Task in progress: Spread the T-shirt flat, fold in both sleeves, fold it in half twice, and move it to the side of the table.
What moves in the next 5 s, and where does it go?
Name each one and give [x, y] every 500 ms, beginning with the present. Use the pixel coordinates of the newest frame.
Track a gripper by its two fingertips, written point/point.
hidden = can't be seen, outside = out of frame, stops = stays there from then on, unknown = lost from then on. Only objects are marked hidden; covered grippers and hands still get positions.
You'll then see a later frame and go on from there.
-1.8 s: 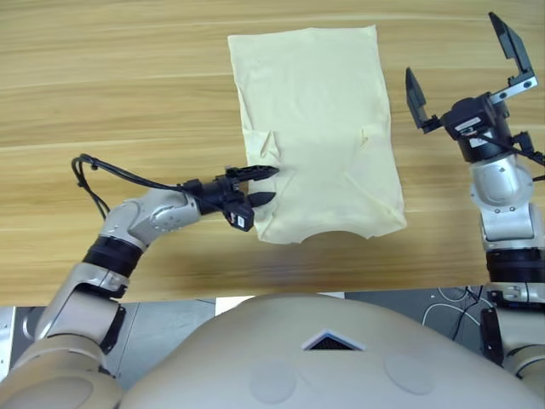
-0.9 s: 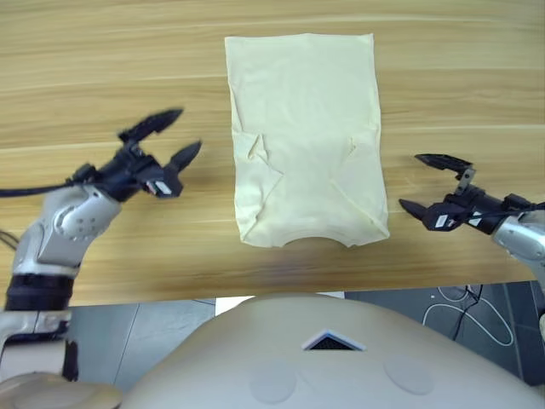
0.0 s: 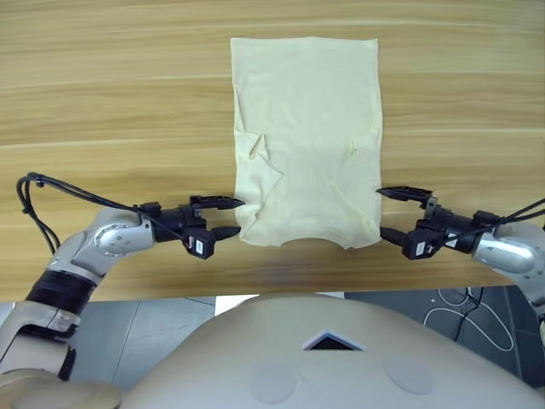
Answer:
pale yellow T-shirt: [307, 140] [307, 140] [307, 140] [307, 126] [308, 112] [315, 88] [315, 79] [313, 77] [310, 76] [309, 88] [309, 122]
left gripper: [245, 203]/[242, 229] [251, 214]/[248, 230] [252, 222]/[250, 227] [246, 181]/[244, 185] [240, 139]/[239, 144] [251, 51]/[251, 56] [238, 28]/[240, 32] [208, 21]/[215, 24] [175, 13]/[189, 15] [165, 10]/[184, 16] [191, 15]/[211, 31]
right gripper: [376, 191]/[376, 229] [366, 210]/[371, 228] [364, 221]/[370, 226] [376, 180]/[378, 186] [387, 140]/[386, 147] [403, 52]/[400, 58] [393, 17]/[390, 23] [363, 16]/[357, 31] [330, 20]/[321, 45] [325, 38]/[311, 70] [361, 79]/[341, 113]

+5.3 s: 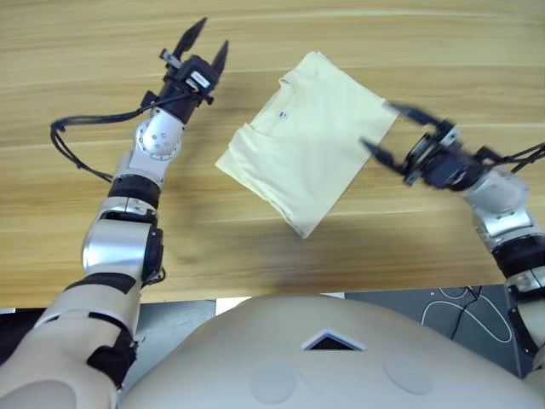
pale yellow T-shirt: [309, 142] [309, 143] [309, 144] [308, 149] [307, 153] [299, 154] [287, 156] [275, 158] [285, 150] [295, 142] [292, 141]
left gripper: [206, 18]/[227, 40] [269, 131]/[272, 153] [251, 124]/[259, 145] [242, 120]/[253, 139] [233, 115]/[244, 135] [231, 113]/[242, 133] [237, 113]/[247, 134] [243, 113]/[253, 135] [191, 57]/[214, 73] [139, 0]/[175, 12] [183, 70]/[201, 93]
right gripper: [383, 103]/[359, 139] [335, 117]/[315, 144] [299, 142]/[285, 167] [277, 168]/[268, 192] [312, 131]/[294, 159] [340, 97]/[315, 127] [343, 92]/[318, 121] [347, 88]/[320, 115] [346, 107]/[328, 132] [345, 127]/[336, 150] [364, 104]/[344, 133]

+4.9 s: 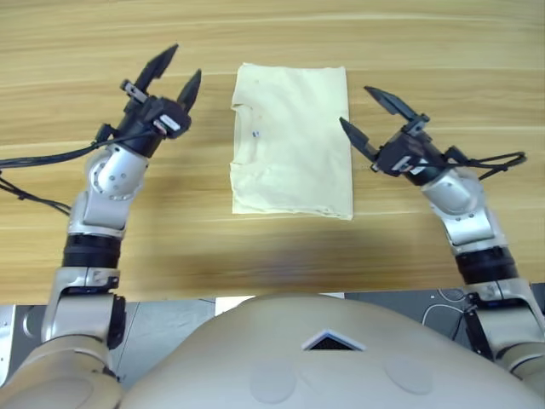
pale yellow T-shirt: [292, 141] [292, 141] [292, 141] [292, 141] [292, 142] [291, 141] [293, 142] [300, 138] [305, 117] [300, 107] [299, 106]
left gripper: [178, 44]/[200, 69] [203, 171]/[205, 189] [239, 176]/[237, 196] [240, 186]/[237, 204] [244, 185]/[240, 198] [245, 189]/[241, 192] [244, 186]/[241, 189] [247, 148]/[245, 152] [249, 82]/[250, 90] [245, 75]/[247, 88] [217, 50]/[228, 68]
right gripper: [364, 86]/[340, 118] [363, 176]/[359, 197] [352, 187]/[350, 209] [344, 188]/[346, 211] [339, 194]/[342, 209] [337, 201]/[341, 206] [344, 198]/[349, 203] [362, 157]/[364, 162] [376, 83]/[371, 91] [376, 61]/[365, 77] [358, 48]/[338, 78]

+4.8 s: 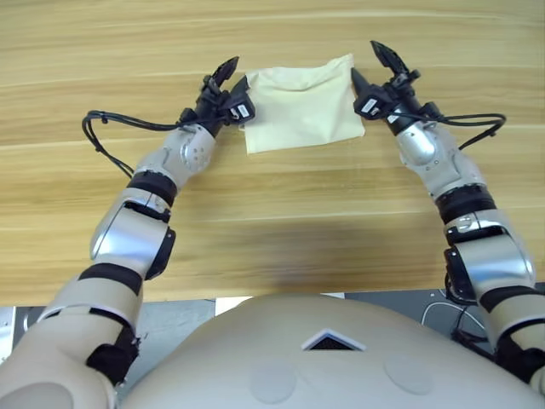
pale yellow T-shirt: [299, 106] [299, 106] [299, 118] [306, 158] [306, 158] [305, 159] [303, 159] [297, 154] [324, 120] [432, 105] [483, 111]
left gripper: [238, 56]/[246, 75] [186, 41]/[202, 58] [112, 40]/[137, 45] [194, 77]/[213, 90] [277, 145]/[284, 160] [279, 137]/[285, 153] [288, 114]/[290, 131] [294, 82]/[295, 102] [184, 27]/[202, 40] [82, 24]/[111, 27] [156, 51]/[183, 55]
right gripper: [371, 41]/[352, 67] [337, 60]/[318, 93] [321, 102]/[310, 135] [333, 95]/[309, 135] [325, 102]/[308, 136] [349, 62]/[326, 96] [341, 64]/[315, 101] [317, 91]/[295, 125] [333, 106]/[312, 122] [452, 90]/[424, 92] [406, 55]/[372, 62]

